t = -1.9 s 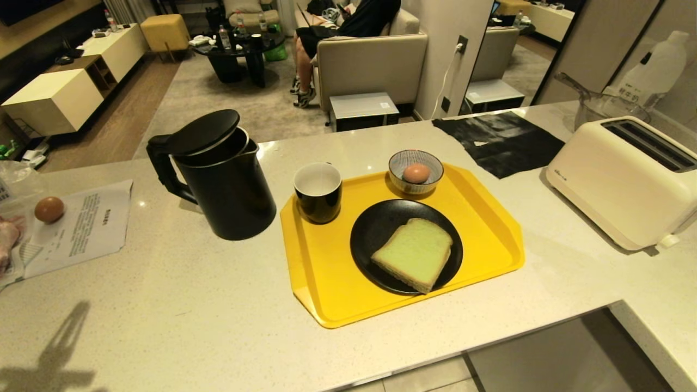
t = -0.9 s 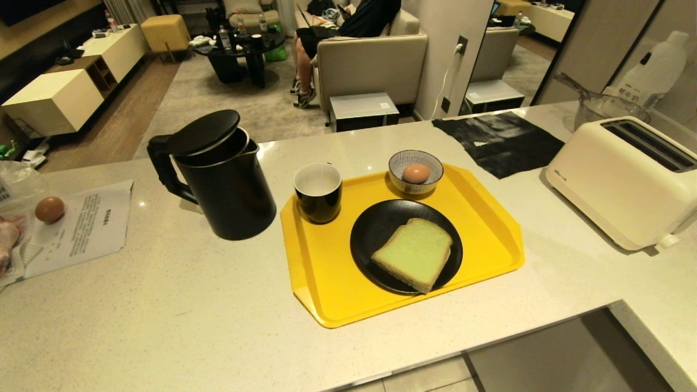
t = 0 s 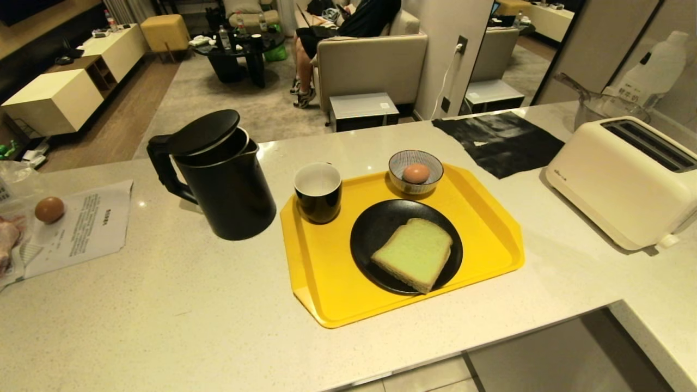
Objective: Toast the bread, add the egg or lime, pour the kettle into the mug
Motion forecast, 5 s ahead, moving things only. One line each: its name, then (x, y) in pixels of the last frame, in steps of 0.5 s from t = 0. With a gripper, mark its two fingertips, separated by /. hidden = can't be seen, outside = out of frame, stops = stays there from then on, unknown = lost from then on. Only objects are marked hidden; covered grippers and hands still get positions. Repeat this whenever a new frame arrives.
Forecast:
robot's left gripper: outside outside outside outside outside (4, 113)/(6, 112) (104, 103)/(106, 103) (159, 110)/(161, 110) (199, 130)/(200, 130) (212, 141)/(213, 141) (211, 142)/(211, 141)

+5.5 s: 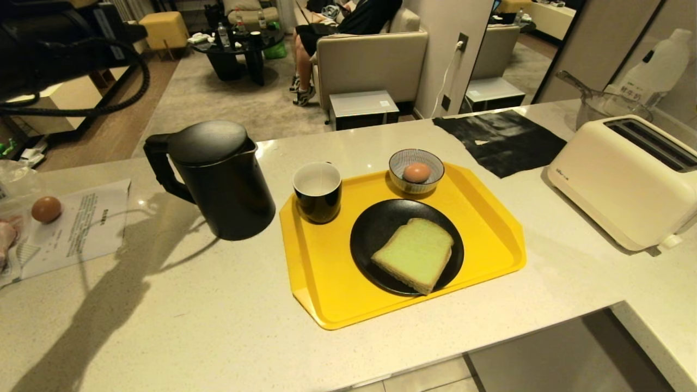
robot's left gripper: (147, 39)/(148, 39) outside outside outside outside outside outside outside outside stops

